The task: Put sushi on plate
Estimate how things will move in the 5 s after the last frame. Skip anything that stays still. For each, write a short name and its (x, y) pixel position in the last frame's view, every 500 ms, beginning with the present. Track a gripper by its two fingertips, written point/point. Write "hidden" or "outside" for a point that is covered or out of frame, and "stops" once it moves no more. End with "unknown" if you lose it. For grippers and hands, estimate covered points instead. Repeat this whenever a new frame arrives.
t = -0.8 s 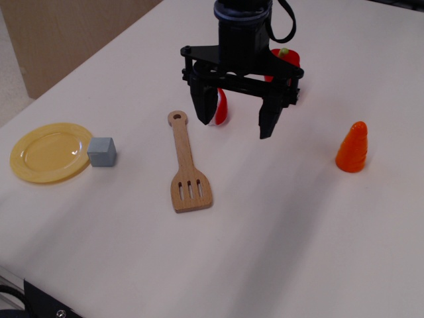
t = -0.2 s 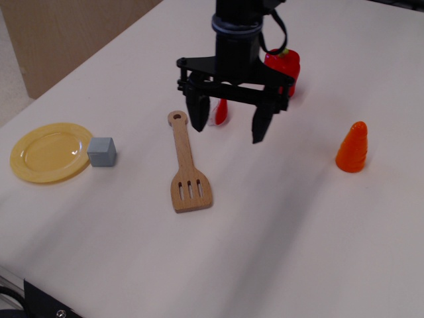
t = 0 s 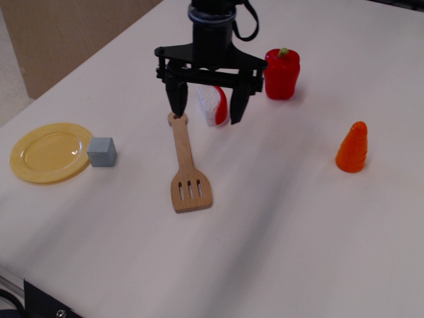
red and white toy sushi: (213, 104) (213, 104) (213, 104) (213, 104) (219, 104) (178, 107) (138, 111) (98, 114) (57, 125) (36, 135) (45, 147)
black robot gripper: (179, 117)/(235, 124) (175, 103)/(226, 106) (177, 97)/(225, 99) (188, 104)/(235, 106) (202, 113)/(238, 115) (161, 118)/(199, 118) (121, 123)/(159, 120) (80, 128)/(120, 123) (38, 140)/(79, 133) (16, 150)/(59, 140) (11, 152)/(68, 139)

